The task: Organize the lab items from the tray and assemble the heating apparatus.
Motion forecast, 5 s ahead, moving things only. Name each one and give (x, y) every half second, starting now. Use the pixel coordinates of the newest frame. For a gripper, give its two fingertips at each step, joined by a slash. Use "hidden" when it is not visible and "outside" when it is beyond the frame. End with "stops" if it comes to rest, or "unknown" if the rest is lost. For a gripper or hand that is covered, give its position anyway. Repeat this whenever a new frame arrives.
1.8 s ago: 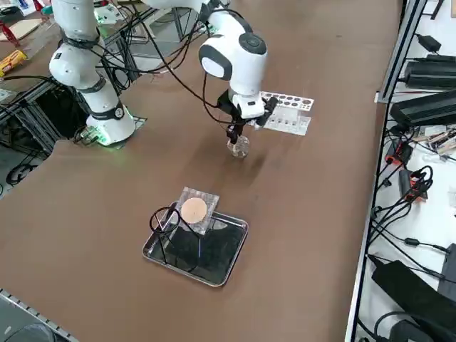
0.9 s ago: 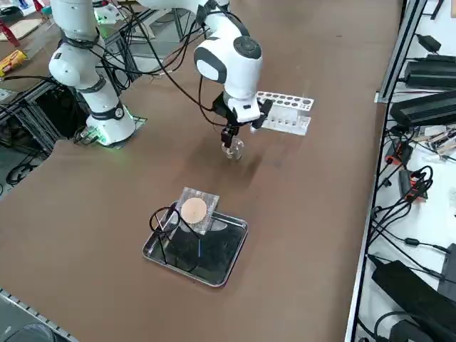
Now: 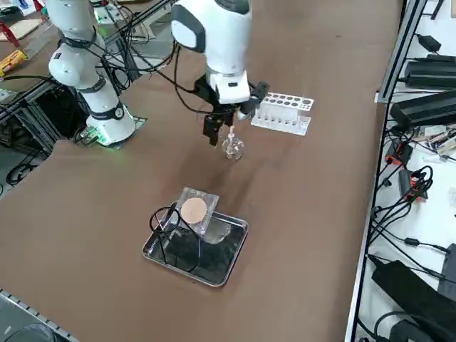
gripper: (214, 143)/(230, 125) (186, 164)/(208, 146) (162, 191)/(189, 175) (164, 203)/(186, 192) (169, 214)/(189, 205) (170, 216)/(191, 208) (167, 222)/(187, 214) (170, 224)/(189, 217) (172, 224)/(187, 219) (174, 224)/(186, 220) (176, 223)/(186, 220)

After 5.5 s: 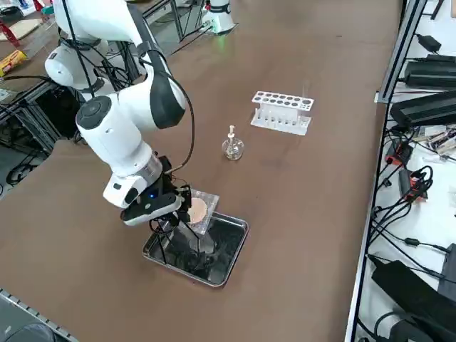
black metal tripod stand: (170, 229) (170, 229) (170, 229) (171, 228) (174, 227) (176, 226) (185, 210) (203, 179) (229, 135) (234, 124) (232, 124)
gripper: (178, 223)/(186, 220) (178, 222)/(187, 218) (178, 221)/(187, 218) (180, 221)/(185, 219) (181, 221)/(185, 219) (187, 217)/(190, 216) (195, 206)/(197, 205) (213, 168)/(216, 167) (243, 120)/(245, 119) (250, 110)/(251, 109) (247, 108)/(249, 107)

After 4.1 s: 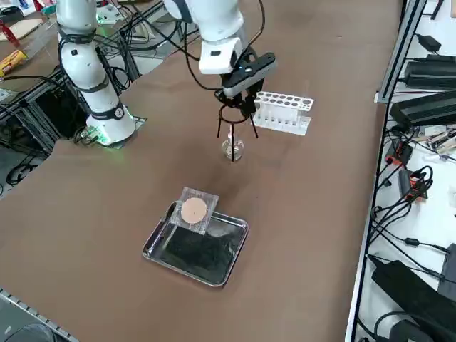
black metal tripod stand: (235, 124) (233, 124) (231, 124) (231, 125) (232, 127) (234, 129) (233, 133) (233, 137) stops
gripper: (247, 115)/(249, 113) (249, 109)/(251, 108) (245, 110)/(246, 109) (239, 121)/(240, 120) (244, 119)/(246, 118) (245, 120)/(247, 119) (242, 127)/(244, 126) (241, 131)/(244, 129) (237, 132)/(248, 125) (236, 130)/(256, 117) (242, 114)/(264, 99)

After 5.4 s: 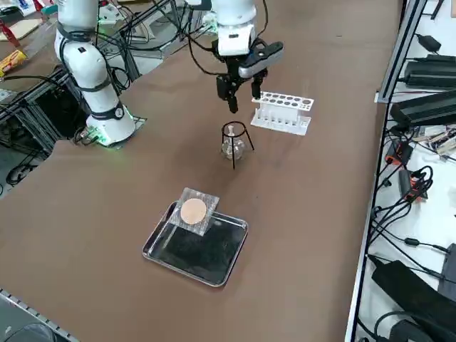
gripper: (234, 112)/(257, 98) (222, 124)/(247, 109) (214, 158)/(239, 141) (208, 190)/(230, 172) (210, 200)/(228, 182) (213, 195)/(230, 181) (204, 202)/(219, 190) (200, 203)/(214, 192) (199, 204)/(211, 195) (202, 201)/(214, 193) (200, 204)/(211, 197)

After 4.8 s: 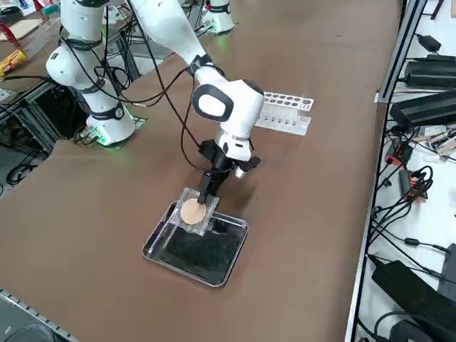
square wire gauze with beige centre: (194, 211) (194, 211) (194, 211) (195, 212) (198, 212) (199, 210) (199, 206) (205, 194) (222, 164) (237, 138) (239, 127)
gripper: (201, 203)/(212, 195) (202, 203)/(211, 197) (204, 202)/(209, 199) (206, 201)/(209, 199) (209, 198)/(210, 197) (209, 195)/(210, 195) (208, 192)/(208, 192) (210, 181)/(210, 181) (226, 152)/(227, 152) (249, 116)/(249, 116) (252, 100)/(252, 101)

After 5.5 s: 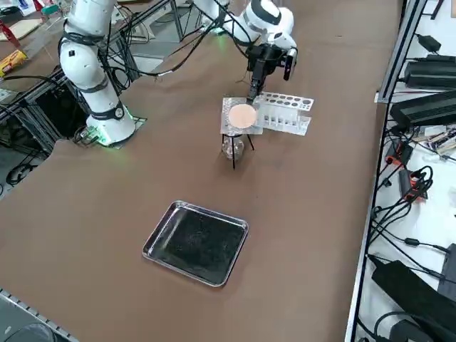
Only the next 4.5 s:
square wire gauze with beige centre: (242, 116) (241, 120) (239, 122) (237, 123) (235, 124) (234, 124) stops
gripper: (250, 101)/(250, 101) (248, 107)/(248, 107) (246, 109)/(246, 109) (244, 110)/(244, 110) (242, 111)/(242, 112) (242, 110)/(242, 110) (241, 110)/(241, 112) (241, 109)/(241, 115) (241, 105)/(241, 117) (242, 102)/(242, 118)

